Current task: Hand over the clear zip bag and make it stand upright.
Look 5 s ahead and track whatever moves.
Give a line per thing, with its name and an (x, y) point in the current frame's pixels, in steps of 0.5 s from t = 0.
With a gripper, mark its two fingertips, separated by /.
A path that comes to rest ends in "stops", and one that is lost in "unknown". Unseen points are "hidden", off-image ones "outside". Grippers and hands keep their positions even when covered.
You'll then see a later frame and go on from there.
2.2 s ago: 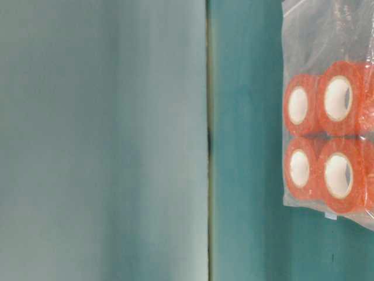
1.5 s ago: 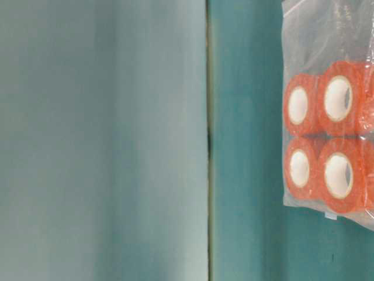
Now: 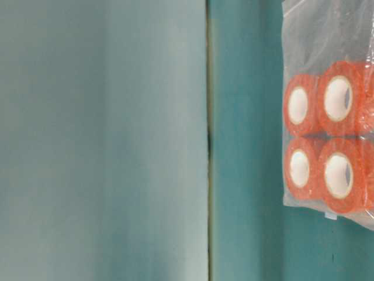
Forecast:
clear zip bag of orange tape rolls: (332, 104) (331, 104) (331, 104) (313, 108) (295, 112) (277, 116) (229, 115) (207, 114) stops
left gripper: outside outside (303, 41)/(334, 34) (272, 51)/(294, 45) (242, 62)/(254, 57) (211, 72)/(214, 69) (154, 100)/(155, 97) (134, 113)/(134, 110) (131, 111)/(132, 108) (132, 108)/(133, 106) (134, 103)/(135, 101)

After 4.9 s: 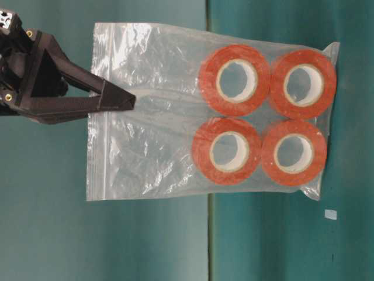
clear zip bag of orange tape rolls: (207, 113) (206, 116) (210, 116) (215, 116) (217, 116) (218, 115) (219, 114) (218, 115) (215, 118) (213, 123) (215, 125)
left gripper: (134, 103)/(135, 101) (132, 103)/(133, 101) (141, 103)/(142, 102) (150, 104)/(150, 102) (155, 104)/(155, 102) (156, 103)/(156, 101) (159, 101)/(159, 99) (159, 102)/(159, 103) (157, 103)/(154, 117) (65, 124)/(58, 122) (36, 82)/(28, 88)
right gripper: outside outside outside outside (286, 189)/(261, 189) (303, 143)/(280, 152) (301, 137)/(287, 147) (300, 139)/(289, 148) (301, 139)/(290, 148) (301, 141)/(290, 150) (302, 143)/(290, 152)

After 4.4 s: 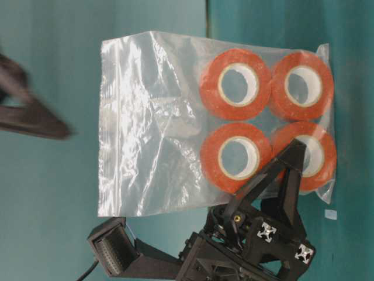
left gripper: (70, 132)/(63, 129) (41, 90)/(34, 95) (12, 48)/(4, 60) (11, 40)/(2, 48) (15, 37)/(10, 40) (21, 35)/(23, 37) (23, 34)/(25, 36) (25, 34)/(27, 35) (27, 33)/(29, 35) (29, 31)/(31, 33) (29, 29)/(31, 31)

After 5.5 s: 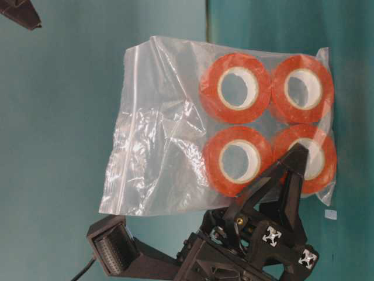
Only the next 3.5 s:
left gripper: (39, 25)/(41, 26) (44, 23)/(46, 25) (47, 21)/(49, 24) (47, 21)/(50, 23) (49, 21)/(51, 22) (51, 20)/(54, 21) (54, 19)/(57, 20) (56, 18)/(58, 20)

